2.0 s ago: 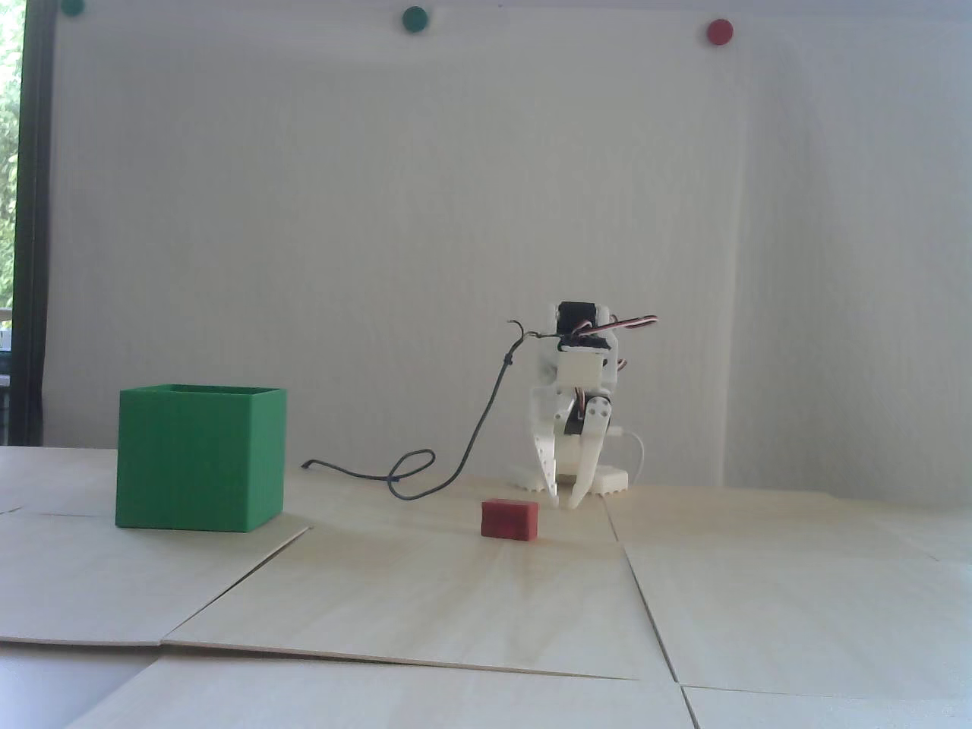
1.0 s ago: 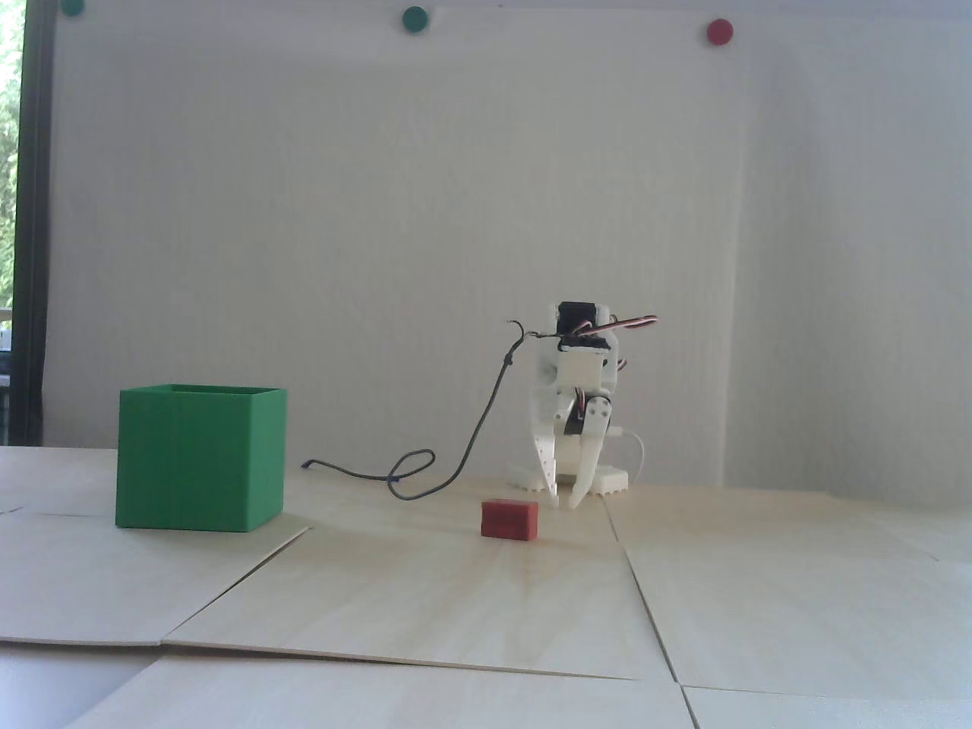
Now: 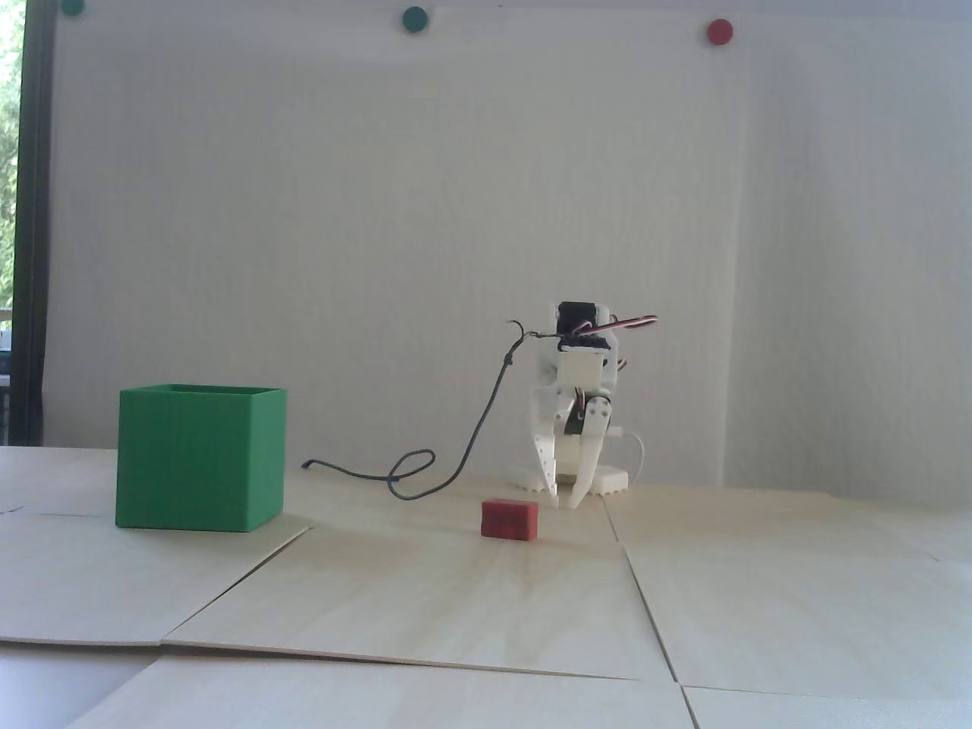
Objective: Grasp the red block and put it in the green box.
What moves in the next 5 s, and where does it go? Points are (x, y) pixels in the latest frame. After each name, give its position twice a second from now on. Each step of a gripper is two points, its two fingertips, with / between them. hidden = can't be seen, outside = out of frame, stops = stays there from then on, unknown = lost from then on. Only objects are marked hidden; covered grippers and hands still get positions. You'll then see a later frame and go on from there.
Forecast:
gripper: (564, 505)/(564, 505) (589, 490)/(589, 490) (626, 397)/(626, 397) (562, 467)/(562, 467) (513, 481)/(514, 481) (524, 479)/(524, 479) (525, 478)/(526, 478) (542, 499)/(542, 499) (532, 503)/(539, 518) (562, 506)/(576, 522) (549, 517)/(562, 538)

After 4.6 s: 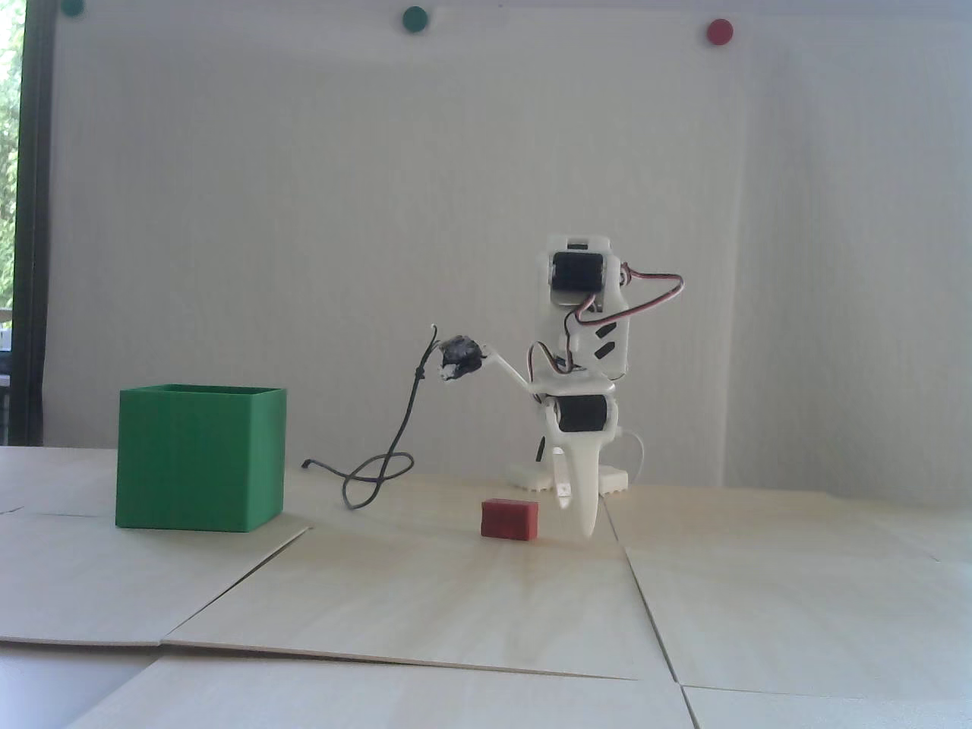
red block: (509, 519) (510, 518) (511, 516) (524, 479) (477, 388) (357, 319) (218, 280) (232, 323) hidden hidden hidden
gripper: (568, 512)/(584, 531) (539, 517)/(550, 538) (531, 515)/(533, 519) (534, 509)/(537, 514) (479, 392)/(480, 391) (337, 295)/(335, 288) (182, 259)/(181, 250) (218, 308)/(216, 302) (238, 327)/(235, 315) (244, 327)/(244, 327) (388, 380)/(388, 380)

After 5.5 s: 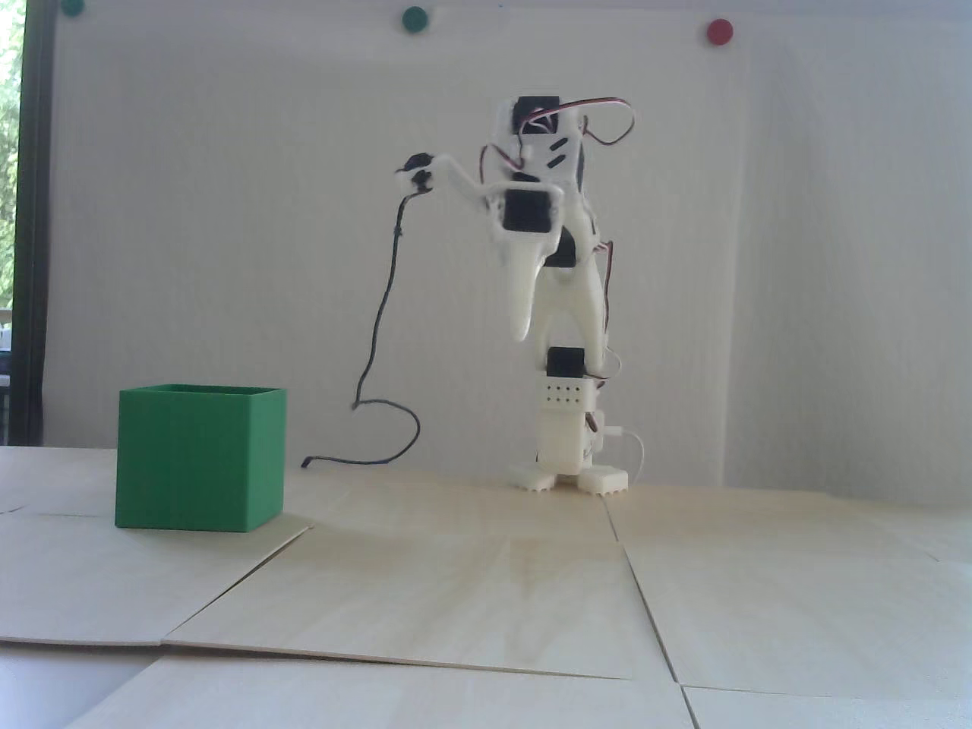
gripper: (521, 342)/(521, 342) (592, 377)/(592, 377) (591, 431)/(591, 431) (581, 470)/(581, 470) (574, 494)/(574, 494) stops

